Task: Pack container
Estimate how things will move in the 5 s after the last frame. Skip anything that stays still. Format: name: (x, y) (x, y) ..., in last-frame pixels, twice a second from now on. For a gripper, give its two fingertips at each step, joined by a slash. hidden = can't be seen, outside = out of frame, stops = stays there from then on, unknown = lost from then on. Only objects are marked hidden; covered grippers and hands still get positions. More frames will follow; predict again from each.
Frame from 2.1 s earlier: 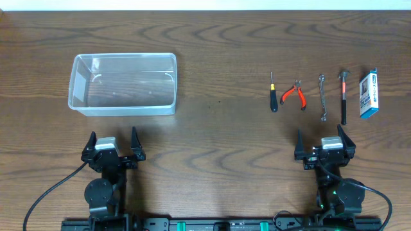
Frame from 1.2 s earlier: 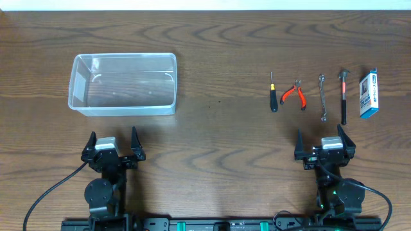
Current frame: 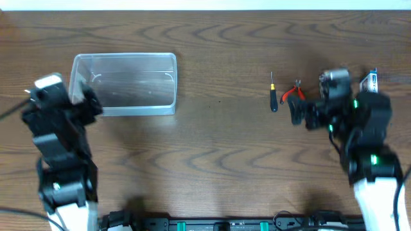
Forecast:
clear plastic container: (123, 84) (123, 84) (123, 84) (123, 84) (123, 84) (123, 85) (123, 88) (129, 93) (154, 96) (182, 92) (202, 85)
robot's left gripper: (39, 90)/(81, 78) outside/(38, 93) (2, 116)/(39, 96) stops
robot's right gripper: (287, 93)/(320, 87) (248, 62)/(276, 52) (197, 48)/(225, 43) (171, 66)/(199, 62) (154, 93)/(182, 84) (163, 98)/(185, 93) (166, 92)/(175, 90) (176, 92)/(180, 91) (206, 88)/(206, 88) (238, 91)/(238, 91) (256, 91)/(256, 91)

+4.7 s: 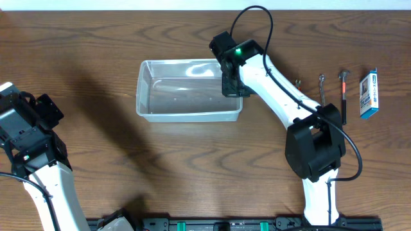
clear plastic container: (189, 90) (210, 81) (209, 81) (204, 83) (202, 87) (206, 85) stops
robot's right gripper: (243, 93)/(243, 93) (262, 90)/(263, 90) (263, 87)/(266, 87) (252, 85)/(256, 84) (253, 90)/(255, 90) (256, 90)/(260, 90) (254, 60)/(284, 57) (356, 60)/(392, 75) (364, 80)/(396, 92) (354, 90)/(376, 98) (356, 100)/(359, 101)

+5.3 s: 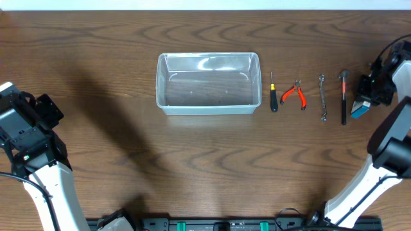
blue and white box: (366, 96) (317, 40) (226, 62) (229, 76) (235, 78) (239, 79) (245, 83) stops
robot's right gripper: (358, 98)/(362, 99) (300, 40)/(305, 39) (221, 64)/(225, 63) (225, 79)/(229, 79) (232, 79)/(235, 80) (234, 77)/(238, 77) (242, 90)/(246, 90) (237, 86)/(248, 87) (240, 61)/(256, 61) (335, 63)/(354, 71) (339, 83)/(359, 90)

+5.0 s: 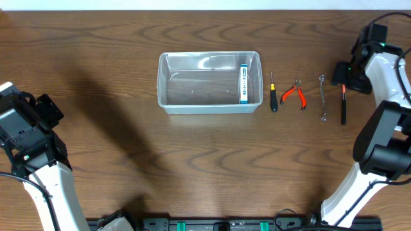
small hammer with black handle: (344, 96) (344, 96) (344, 96) (345, 89) hidden hidden (202, 69) (205, 73) (209, 79) stops
robot's right gripper: (337, 82)/(357, 89) (340, 90)/(354, 94) (342, 91)/(344, 92) (345, 86)/(346, 86) (244, 41)/(245, 40) (197, 59)/(197, 57) (192, 64)/(192, 63) (195, 76)/(195, 73) (190, 61)/(194, 43) (286, 39)/(303, 27) (323, 77)/(335, 81)

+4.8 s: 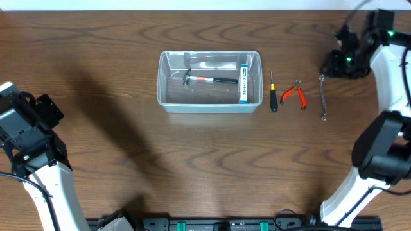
silver wrench: (323, 98) (323, 98) (323, 98) (321, 98) (319, 99) (268, 55) (221, 68) (208, 84) stops
robot's right gripper: (322, 72)/(334, 74) (322, 82)/(335, 85) (316, 88)/(327, 90) (317, 90)/(320, 91) (319, 91)/(319, 91) (282, 28)/(282, 28) (192, 76)/(192, 76) (199, 79)/(199, 79) (199, 87)/(199, 79) (232, 31)/(242, 17) (337, 70)/(349, 73)

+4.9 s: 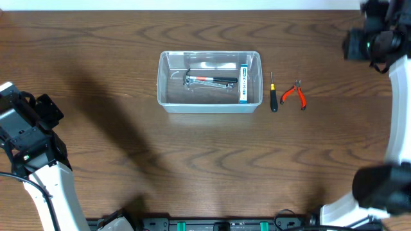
red-handled pliers: (294, 95) (294, 95) (294, 95) (294, 95) (293, 96) (297, 68) (301, 41) (253, 55) (208, 79) (190, 92) (190, 96)
robot's right gripper: (343, 51)/(357, 53) (312, 95)/(321, 97) (301, 98)/(312, 98) (298, 98)/(306, 98) (300, 102)/(303, 102) (301, 105)/(303, 105) (309, 48)/(310, 48) (206, 49)/(207, 47) (203, 75)/(203, 73) (192, 88)/(192, 85) (198, 74)/(203, 56)

